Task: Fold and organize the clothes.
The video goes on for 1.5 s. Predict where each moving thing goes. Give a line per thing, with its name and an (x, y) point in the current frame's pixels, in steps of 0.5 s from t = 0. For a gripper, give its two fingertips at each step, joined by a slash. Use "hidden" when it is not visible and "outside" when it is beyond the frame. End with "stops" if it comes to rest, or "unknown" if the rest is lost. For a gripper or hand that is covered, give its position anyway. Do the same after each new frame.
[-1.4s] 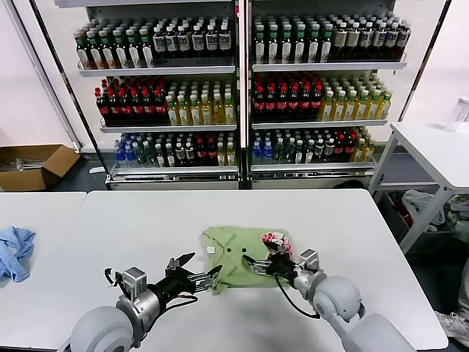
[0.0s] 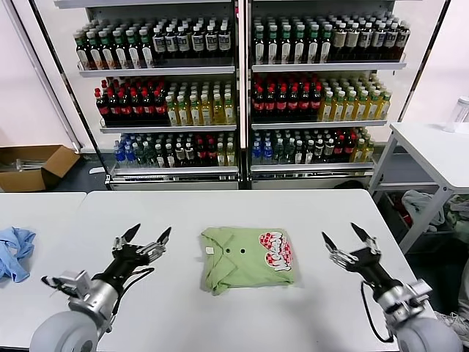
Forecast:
robot's left gripper: (148, 226)/(176, 230) (107, 233)/(139, 232) (85, 237)/(121, 238) (82, 243)/(119, 246)
robot's right gripper: (344, 222)/(317, 230) (380, 248)/(350, 253) (381, 259)/(350, 264) (388, 257)/(356, 263)

